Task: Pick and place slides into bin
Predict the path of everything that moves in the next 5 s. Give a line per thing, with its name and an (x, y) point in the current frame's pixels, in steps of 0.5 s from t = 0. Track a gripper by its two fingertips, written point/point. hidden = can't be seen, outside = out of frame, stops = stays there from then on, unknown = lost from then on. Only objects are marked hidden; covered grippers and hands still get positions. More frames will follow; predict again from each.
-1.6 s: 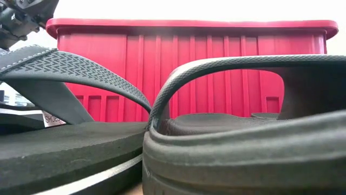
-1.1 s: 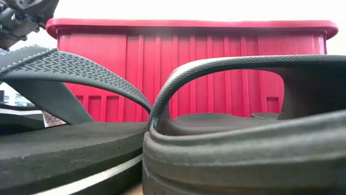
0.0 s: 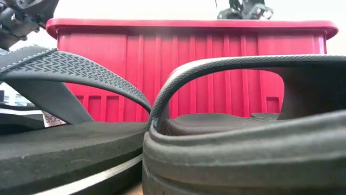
right gripper: (228, 35)/(241, 35) (227, 68)/(239, 68) (227, 87)/(239, 87) (230, 81)/(251, 81) (232, 76)/(257, 76) (247, 39)/(264, 40) outside outside outside outside outside

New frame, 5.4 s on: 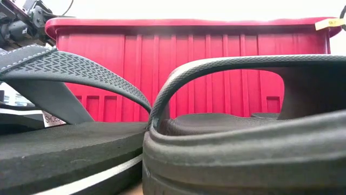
right gripper: outside outside outside outside outside (242, 4)/(254, 6) (227, 43)/(239, 43) (222, 79)/(234, 79) (221, 80)/(237, 80) (220, 82)/(240, 82) (219, 84)/(243, 84)

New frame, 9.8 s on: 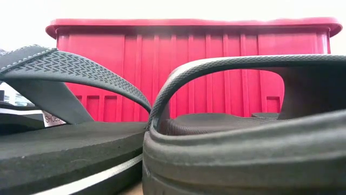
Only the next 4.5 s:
black rubber slide: (307, 109) (307, 109) (307, 109) (307, 109) (309, 110) (316, 69) hidden hidden (211, 23) hidden
right gripper: outside outside (312, 25)/(341, 40) (317, 69)/(341, 74) (324, 91)/(338, 91) (326, 42)/(338, 42) outside outside (201, 23)/(213, 24) (200, 67)/(213, 68)

